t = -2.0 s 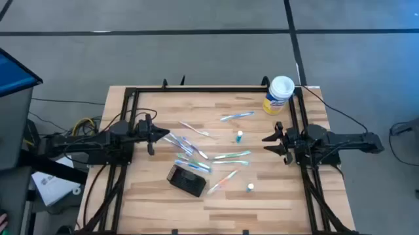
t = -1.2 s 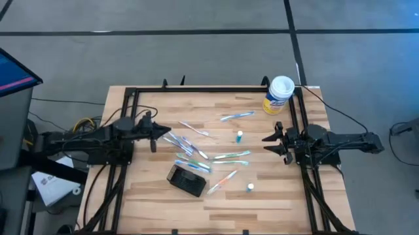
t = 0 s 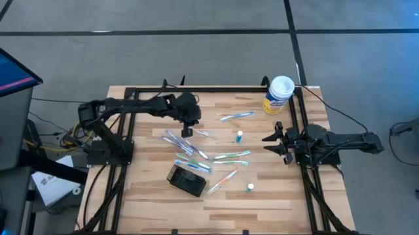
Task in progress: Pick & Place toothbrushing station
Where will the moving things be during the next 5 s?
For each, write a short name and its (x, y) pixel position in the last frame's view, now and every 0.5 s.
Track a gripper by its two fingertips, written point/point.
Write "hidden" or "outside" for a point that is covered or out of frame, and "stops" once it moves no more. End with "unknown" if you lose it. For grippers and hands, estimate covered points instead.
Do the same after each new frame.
pink and white toothbrush: (196, 130) (196, 130) (196, 130) (196, 130) (196, 130) (196, 129) (195, 126) (193, 129) (191, 138) (189, 152) (185, 165)
robot's left gripper: (197, 124)/(197, 124) (199, 130)/(199, 132) (202, 127)/(201, 132) (201, 128)/(200, 134) (200, 129)/(200, 133) (200, 131)/(200, 132) (204, 128)/(204, 128) (198, 128)/(198, 128) (193, 134)/(193, 134) (191, 150)/(190, 150) (187, 163)/(187, 163)

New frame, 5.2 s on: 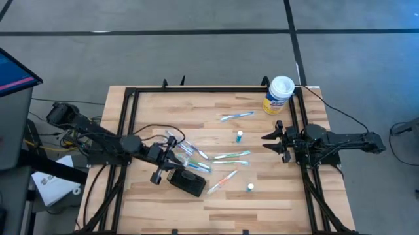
pink and white toothbrush: (183, 171) (173, 174) (172, 178) (173, 177) (173, 177) (173, 178) (174, 179) (174, 178) (174, 178) stops
robot's left gripper: (186, 167)/(185, 167) (172, 174)/(172, 174) (173, 177)/(173, 177) (176, 179)/(176, 179) (172, 178)/(172, 178) (174, 179)/(174, 179) (174, 180)/(173, 182) (174, 181)/(174, 182) (175, 179)/(173, 184) (175, 175)/(173, 182) (173, 173)/(171, 181)

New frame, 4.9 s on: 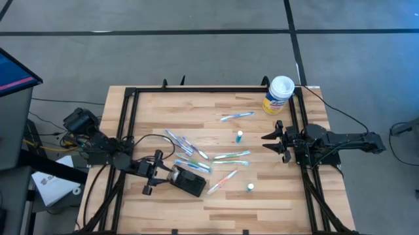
robot's left gripper: (174, 173)/(172, 181) (171, 168)/(170, 175) (171, 153)/(171, 158) (175, 140)/(176, 145) (177, 135)/(178, 139) stops
robot's right gripper: (262, 144)/(261, 138) (262, 144)/(261, 138) (262, 144)/(261, 138) (263, 137)/(263, 132) (253, 131)/(253, 126) (243, 116)/(244, 111) (241, 112)/(242, 108) (243, 110)/(244, 106) (245, 113)/(245, 109) (242, 115)/(243, 111) (239, 114)/(240, 110)

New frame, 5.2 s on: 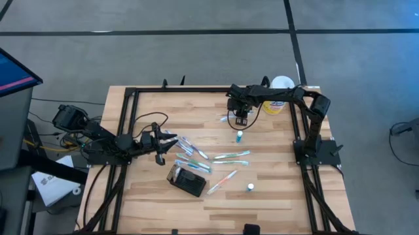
blue and white toothbrush: (237, 116) (237, 116) (237, 116) (237, 116) (237, 116) (237, 116) (237, 117) (236, 117) (233, 116) (221, 115) (203, 121)
robot's right gripper: (239, 114)/(239, 110) (237, 113)/(238, 110) (237, 114)/(238, 110) (237, 115)/(238, 111) (238, 116)/(238, 112) (236, 116)/(236, 112) (237, 119)/(238, 115) (236, 115)/(236, 115) (235, 115)/(235, 115) (218, 114)/(218, 114) (201, 121)/(201, 121)

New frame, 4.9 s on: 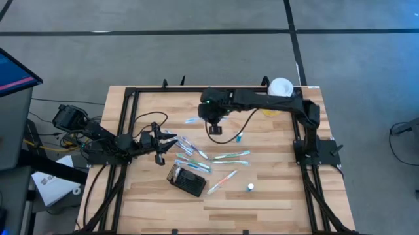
blue and white toothbrush: (206, 119) (191, 132) (186, 139) (185, 138) (184, 138) (183, 138) (183, 138) (182, 138) (180, 139) (174, 140) (176, 143)
robot's right gripper: (203, 120)/(203, 120) (194, 131)/(194, 131) (191, 137)/(191, 137) (189, 137)/(189, 137) (188, 137)/(188, 137) (187, 138)/(186, 137) (186, 138)/(186, 137) (187, 139)/(186, 137) (190, 138)/(190, 135) (199, 140)/(198, 138) (207, 139)/(206, 136)

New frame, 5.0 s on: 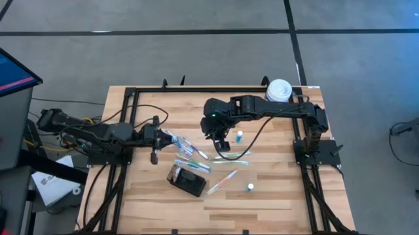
blue and white toothbrush: (176, 143) (173, 158) (172, 166) (172, 170) (172, 172) stops
robot's left gripper: (178, 140)/(178, 140) (175, 155)/(175, 155) (172, 164)/(172, 164) (173, 163)/(173, 163) (173, 167)/(173, 167) (178, 170)/(178, 170) (176, 172)/(176, 172) (176, 170)/(175, 172) (176, 168)/(175, 171) (177, 164)/(176, 171) (176, 164)/(174, 172)

